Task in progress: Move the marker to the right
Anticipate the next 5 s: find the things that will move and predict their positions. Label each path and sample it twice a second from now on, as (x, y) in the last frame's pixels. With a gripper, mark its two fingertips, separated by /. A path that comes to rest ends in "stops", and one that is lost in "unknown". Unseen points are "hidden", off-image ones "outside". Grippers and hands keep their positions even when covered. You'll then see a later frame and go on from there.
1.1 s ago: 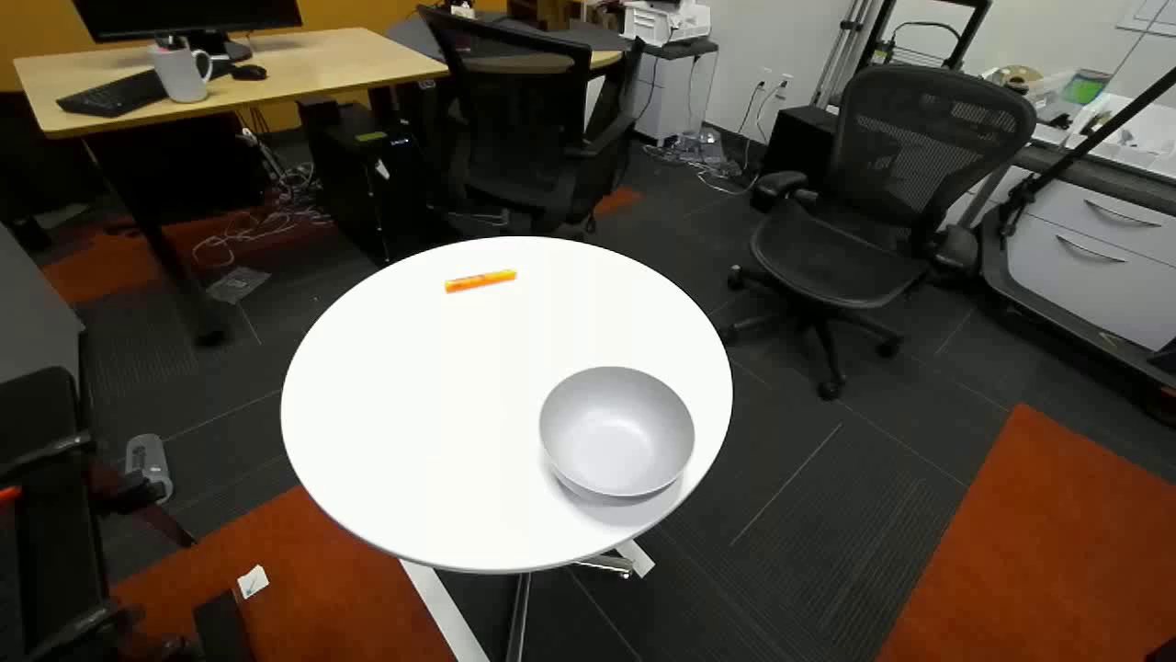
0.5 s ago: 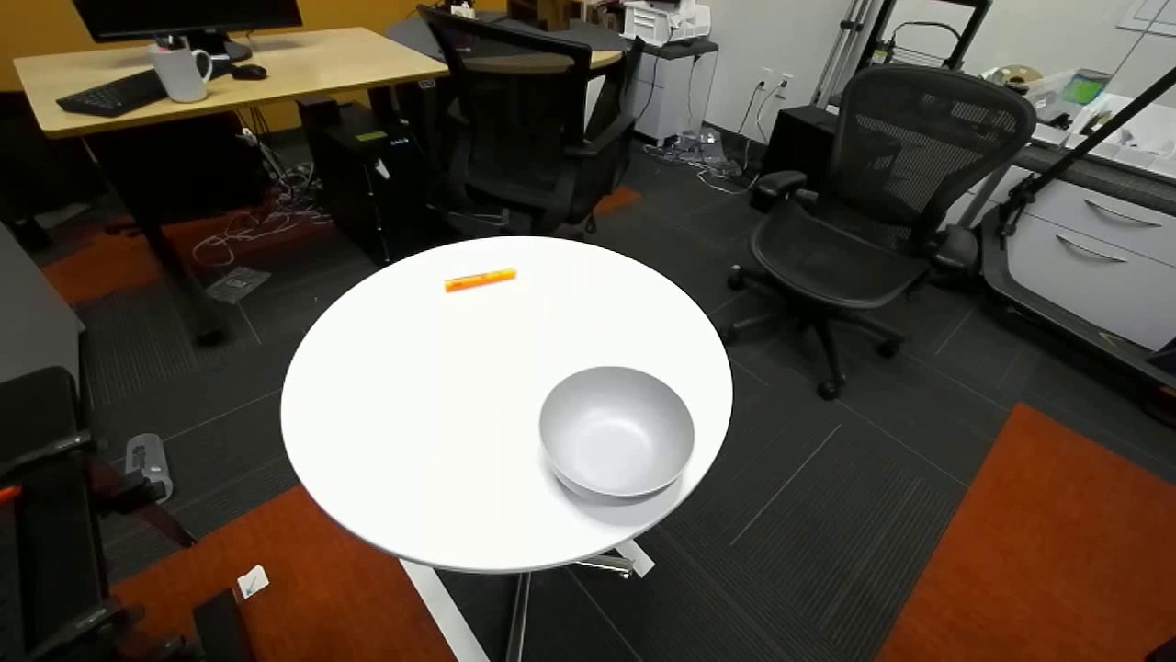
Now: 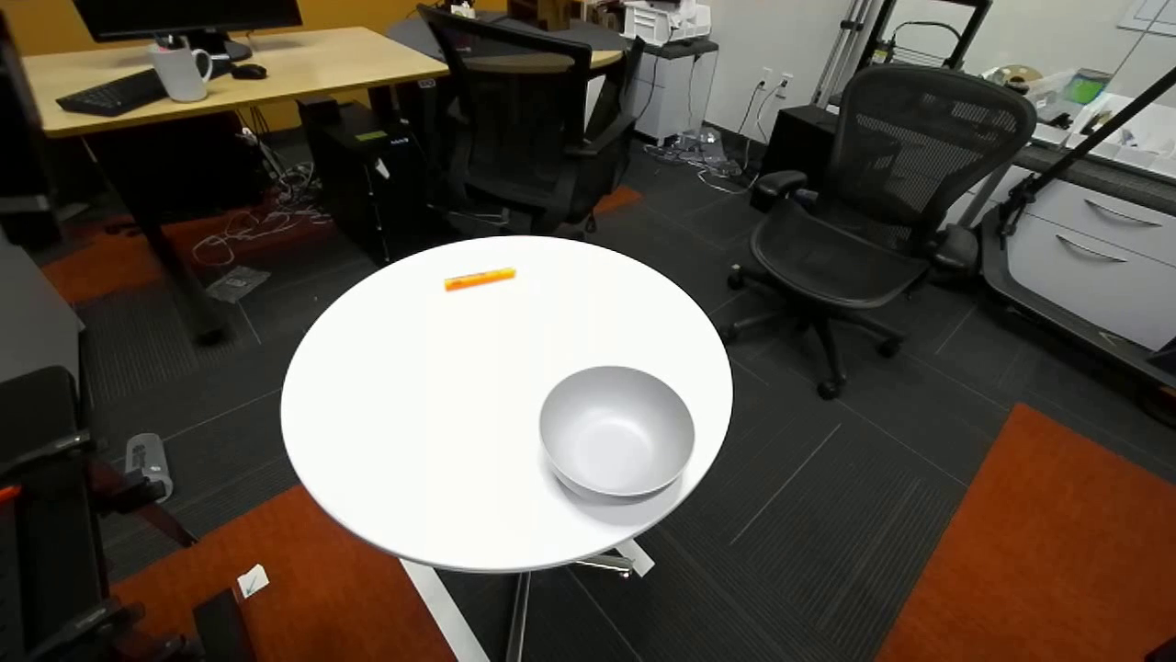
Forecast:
gripper: (54, 234)/(25, 150) (276, 249)/(244, 197) (372, 239)/(339, 197) (422, 246)/(394, 209) (428, 250)/(401, 213) (448, 256)/(431, 217) (464, 261)/(456, 224) (471, 268)/(465, 233) (475, 281)/(469, 247) (477, 291)/(472, 258) (477, 295)/(474, 272)

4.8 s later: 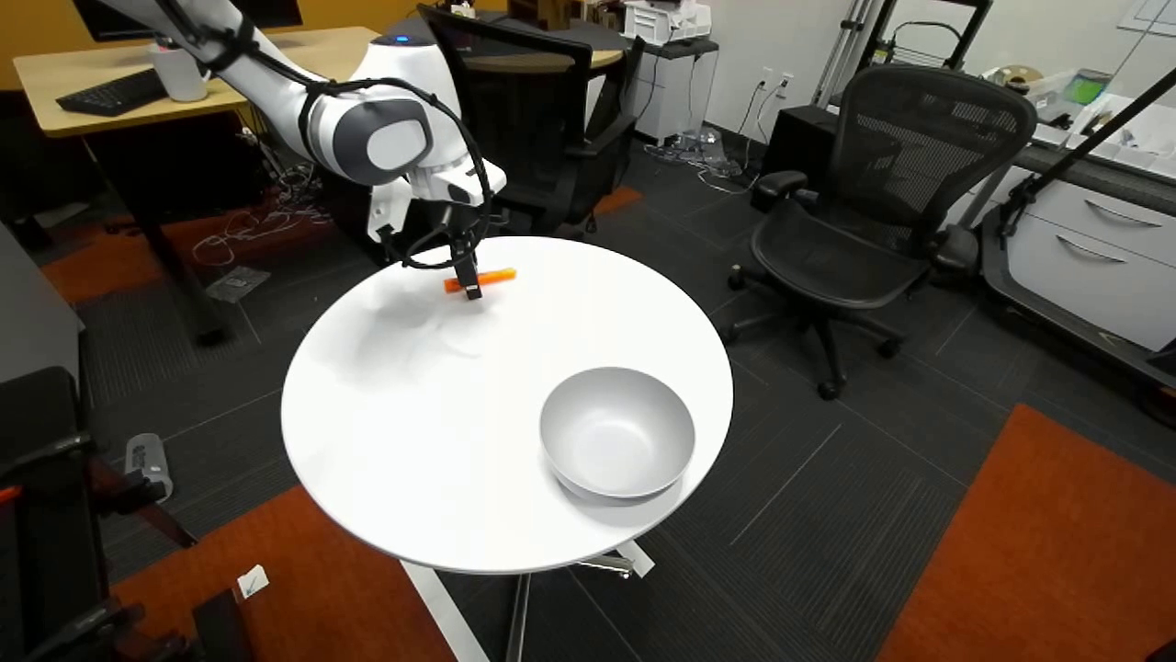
orange marker: (480, 279) (481, 284) (486, 279) (494, 267) (488, 280) (453, 304) (415, 330) (400, 354) (395, 379) stops
gripper: (477, 294)/(472, 265) (479, 291)/(477, 280) (482, 285)/(481, 278) (490, 272)/(491, 265) (485, 284)/(489, 275) (445, 313)/(451, 303) (398, 335)/(406, 325) (385, 357)/(395, 347) (378, 377)/(391, 364) (359, 383)/(401, 347) (334, 355)/(386, 311)

